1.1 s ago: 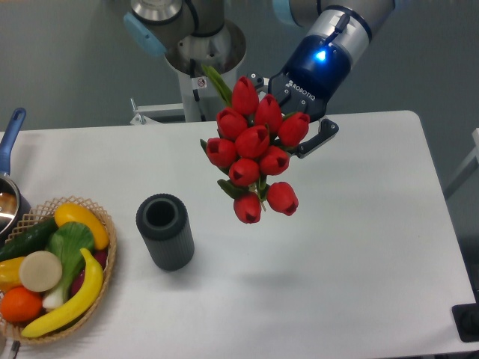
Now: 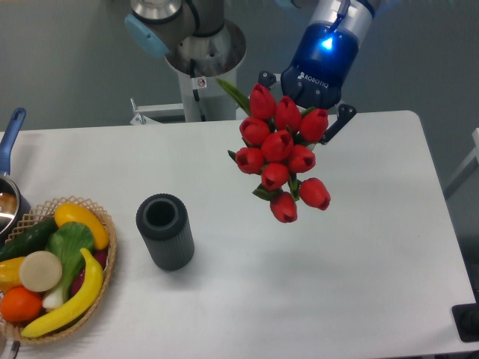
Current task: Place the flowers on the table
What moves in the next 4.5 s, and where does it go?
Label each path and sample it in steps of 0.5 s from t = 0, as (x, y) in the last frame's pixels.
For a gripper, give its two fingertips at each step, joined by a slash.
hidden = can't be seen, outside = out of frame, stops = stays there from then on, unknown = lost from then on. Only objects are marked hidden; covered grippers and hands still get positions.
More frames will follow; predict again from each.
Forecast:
red tulip bouquet: (281, 150) (305, 163) (317, 185) (320, 197) (323, 205) (321, 214) (317, 222) (308, 227) (300, 230) (296, 232)
gripper: (296, 165)/(266, 153) (322, 163)/(292, 157) (331, 181)/(304, 177) (335, 188)/(313, 185) (339, 192)/(318, 188) (340, 200)/(321, 195) (337, 205)/(320, 199) (326, 215)/(309, 208) (333, 220)/(296, 205) (342, 189)/(300, 176)

